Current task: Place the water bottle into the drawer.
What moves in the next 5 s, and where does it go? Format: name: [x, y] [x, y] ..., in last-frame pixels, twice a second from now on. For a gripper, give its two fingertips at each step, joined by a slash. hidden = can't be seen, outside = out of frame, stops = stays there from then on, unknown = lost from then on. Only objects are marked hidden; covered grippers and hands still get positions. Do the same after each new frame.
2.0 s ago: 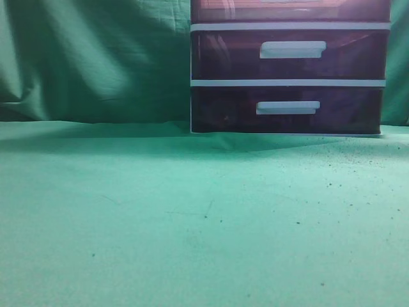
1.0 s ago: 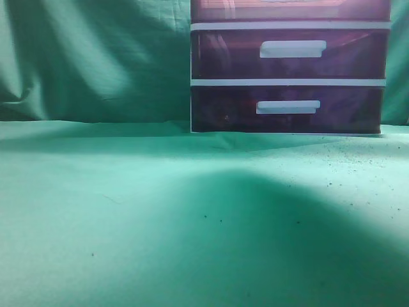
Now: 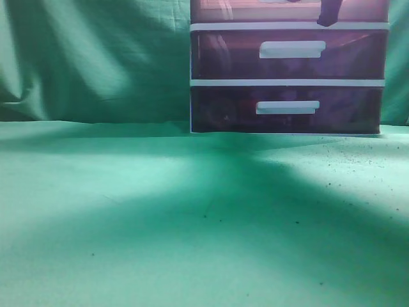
translucent purple drawer: [290, 11] [299, 10] [304, 9] [304, 9] [304, 9] [304, 9] [304, 9] [304, 9] [304, 9] [302, 9] [300, 9]
clear water bottle: hidden hidden hidden hidden hidden [228, 4] [232, 5] [240, 5] [263, 4] [276, 4] [286, 6]
right gripper: [324, 24]/[293, 1] [353, 8]/[350, 2] outside outside outside outside outside outside outside outside outside

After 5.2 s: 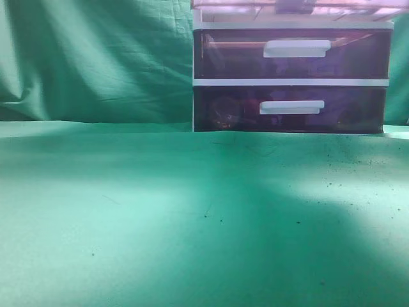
clear water bottle: [291, 6] [278, 9] stops
right gripper: outside [335, 16]/[331, 10] [321, 7]/[315, 3] outside outside outside outside outside outside outside outside

